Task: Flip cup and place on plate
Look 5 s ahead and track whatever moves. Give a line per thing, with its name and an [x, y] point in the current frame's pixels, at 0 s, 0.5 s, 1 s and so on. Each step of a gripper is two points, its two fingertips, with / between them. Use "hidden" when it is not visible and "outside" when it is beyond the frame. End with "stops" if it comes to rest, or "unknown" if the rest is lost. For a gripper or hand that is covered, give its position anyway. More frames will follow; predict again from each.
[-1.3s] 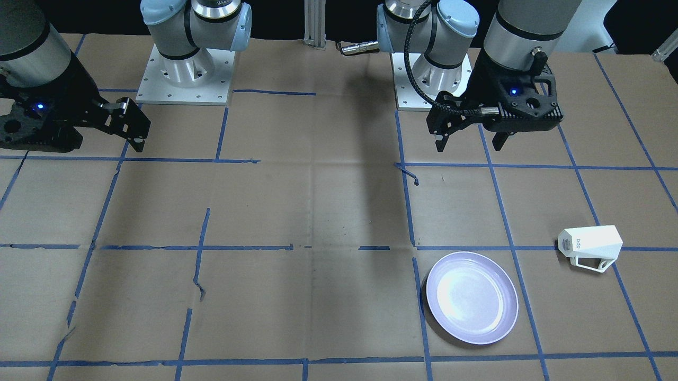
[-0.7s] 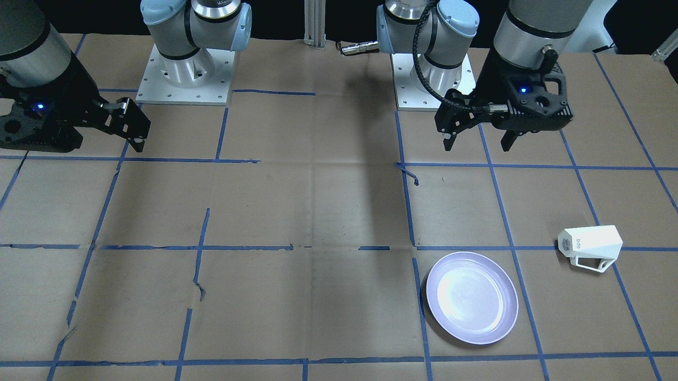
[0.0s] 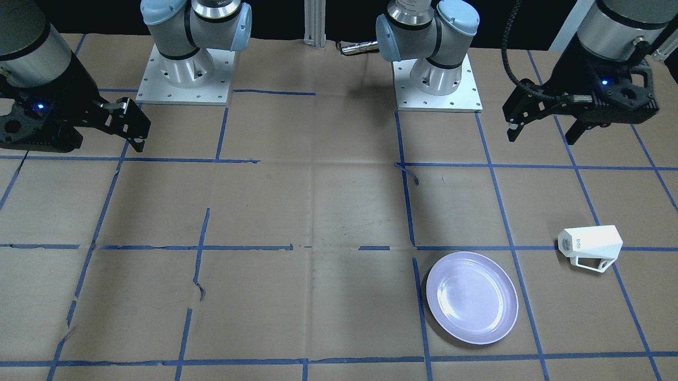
white angular cup: [590, 246] [590, 246] [590, 246] [590, 246] [589, 246] [588, 246] [592, 245] [598, 245] [597, 251] [556, 266] [505, 281]
robot's left gripper: [589, 139]/[536, 135] [641, 150]/[595, 139] [657, 193]/[624, 181] [660, 224]/[636, 214] [629, 241]/[613, 230] [606, 242]/[596, 231] [603, 238]/[600, 235] [612, 234]/[612, 233] [595, 242]/[593, 241] [541, 264]/[539, 264] [484, 274]/[482, 274]

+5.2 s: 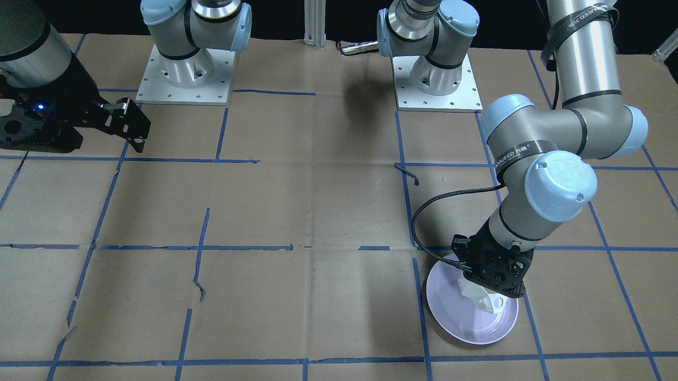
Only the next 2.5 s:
white angular cup: [482, 288] [472, 282] [467, 278] stops
robot's left gripper: [472, 272]/[470, 271] [463, 271]/[462, 270] [470, 273]/[453, 266] [489, 270]/[446, 254] [489, 229]/[439, 221] [481, 175]/[427, 169]

